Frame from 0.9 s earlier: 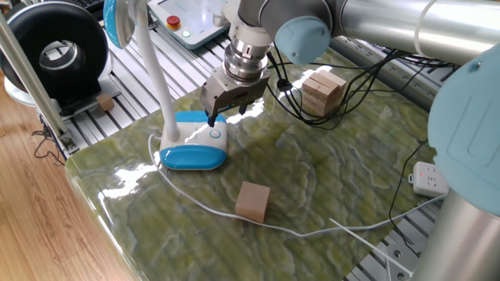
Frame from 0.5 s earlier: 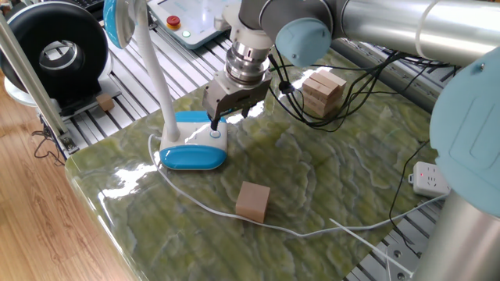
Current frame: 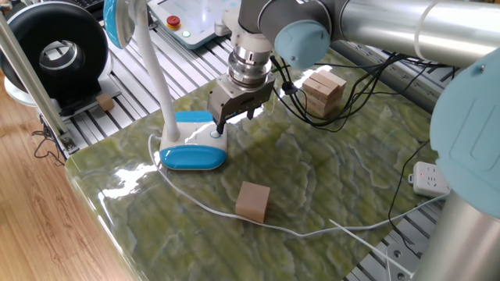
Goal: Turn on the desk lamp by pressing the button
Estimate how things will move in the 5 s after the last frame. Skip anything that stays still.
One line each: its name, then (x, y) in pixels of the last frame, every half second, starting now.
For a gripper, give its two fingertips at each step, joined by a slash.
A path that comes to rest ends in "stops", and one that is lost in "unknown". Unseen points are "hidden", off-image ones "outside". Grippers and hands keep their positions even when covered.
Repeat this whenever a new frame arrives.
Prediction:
gripper: (221, 129)/(250, 116) (219, 129)/(248, 116) (216, 129)/(245, 117) (216, 130)/(245, 117) (217, 129)/(245, 117) (217, 130)/(245, 117) (217, 131)/(245, 118) (219, 128)/(247, 115) (221, 117)/(250, 104) (227, 108)/(253, 91) (231, 93)/(250, 78)

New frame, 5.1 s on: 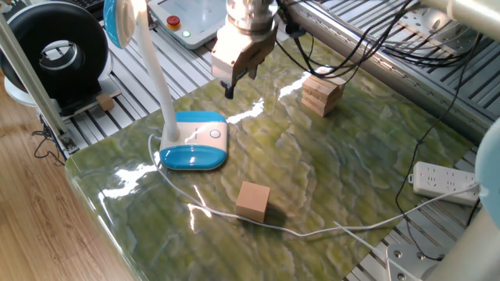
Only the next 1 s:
gripper: (231, 92)/(250, 77) (239, 77)/(245, 73) (250, 70)/(252, 68)

